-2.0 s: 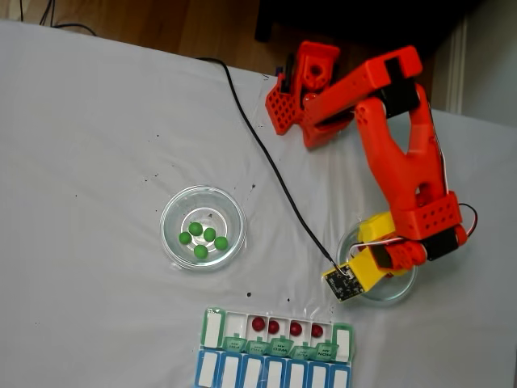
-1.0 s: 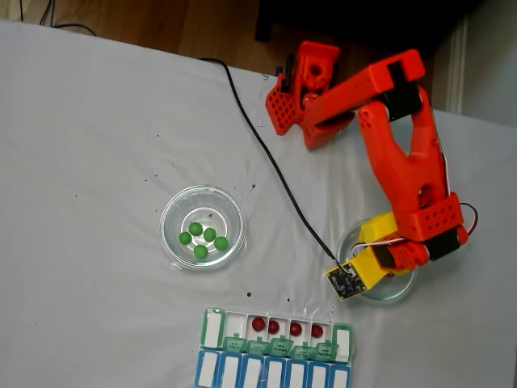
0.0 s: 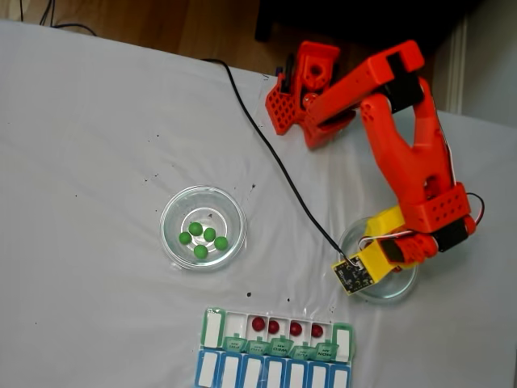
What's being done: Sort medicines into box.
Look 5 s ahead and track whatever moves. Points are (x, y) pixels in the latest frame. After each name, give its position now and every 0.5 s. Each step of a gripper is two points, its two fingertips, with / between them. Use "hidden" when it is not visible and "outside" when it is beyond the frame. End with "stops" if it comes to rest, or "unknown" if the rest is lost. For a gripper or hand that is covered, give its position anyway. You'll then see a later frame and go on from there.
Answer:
red pill: (396, 267) (395, 267) (394, 268) (392, 269) (372, 276) (322, 292) hidden hidden hidden hidden hidden
red robot gripper: (389, 255)/(397, 269) (389, 257)/(396, 270) (389, 258)/(395, 271) (387, 261)/(392, 274) (370, 272)/(374, 286) (323, 286)/(324, 301) (286, 296)/(284, 309) (248, 302)/(244, 314) (238, 310)/(234, 323) (238, 315)/(234, 327) (237, 318)/(233, 331)

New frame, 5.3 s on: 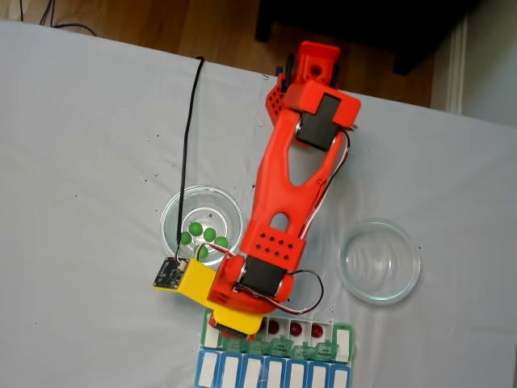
red robot gripper: (236, 320)/(232, 333) (238, 321)/(234, 334) (241, 320)/(238, 334) (239, 326)/(236, 341) (238, 332)/(235, 347) (241, 335)/(239, 351) (238, 337)/(236, 354) (234, 331)/(232, 350) (234, 324)/(230, 356) (237, 320)/(232, 353) (243, 306)/(241, 327)

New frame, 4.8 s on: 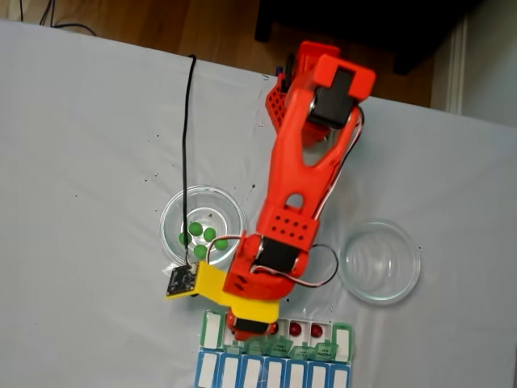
red robot gripper: (242, 315)/(239, 339) (246, 293)/(244, 308) (212, 281)/(207, 297) (213, 256)/(207, 271) (215, 236)/(207, 250) (216, 237)/(207, 253) stops

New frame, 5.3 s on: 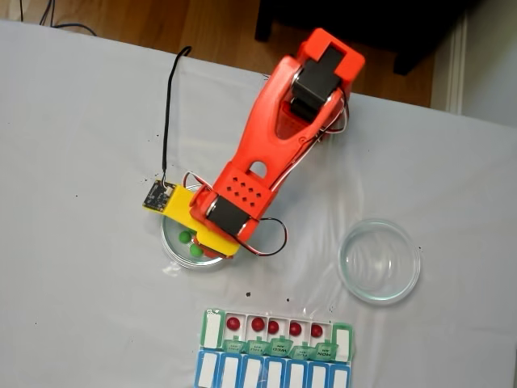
red robot gripper: (217, 234)/(209, 255) (217, 234)/(211, 255) (218, 233)/(212, 253) (220, 228)/(213, 246) (221, 230)/(214, 249) (222, 232)/(215, 252) (223, 233)/(217, 252) (224, 233)/(218, 250) (224, 234)/(219, 248) (253, 251)/(249, 264) (290, 275)/(287, 289)

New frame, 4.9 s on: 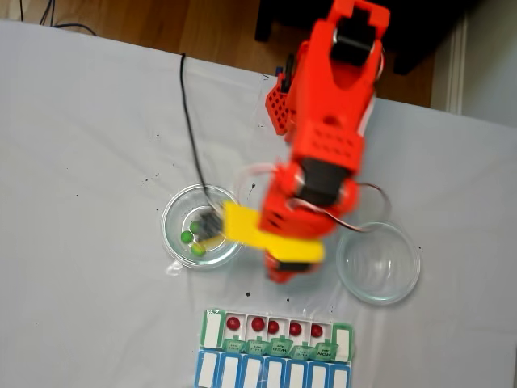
red robot gripper: (282, 268)/(279, 281) (320, 307)/(320, 320) (330, 320)/(331, 333) (325, 334)/(326, 347) (322, 336)/(323, 349) (325, 335)/(326, 348) (328, 335)/(329, 348) (328, 335)/(330, 355) (327, 335)/(330, 363) (323, 335)/(326, 367) (321, 328)/(324, 359)

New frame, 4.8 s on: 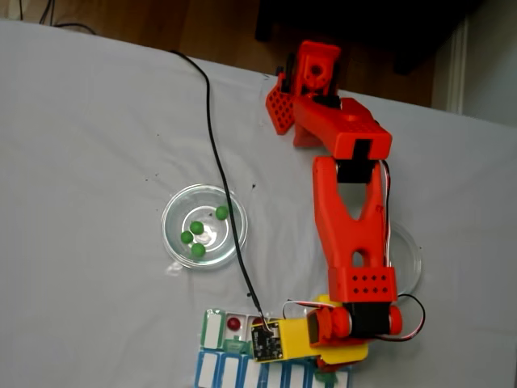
red robot gripper: (322, 335)/(324, 369) (321, 317)/(323, 342) (286, 261)/(286, 278) (261, 238)/(259, 254) (241, 226)/(237, 241) (221, 213)/(215, 229) (215, 211)/(207, 226) (214, 215)/(208, 233) (217, 223)/(212, 243) (217, 224)/(213, 244) (215, 222)/(213, 240)

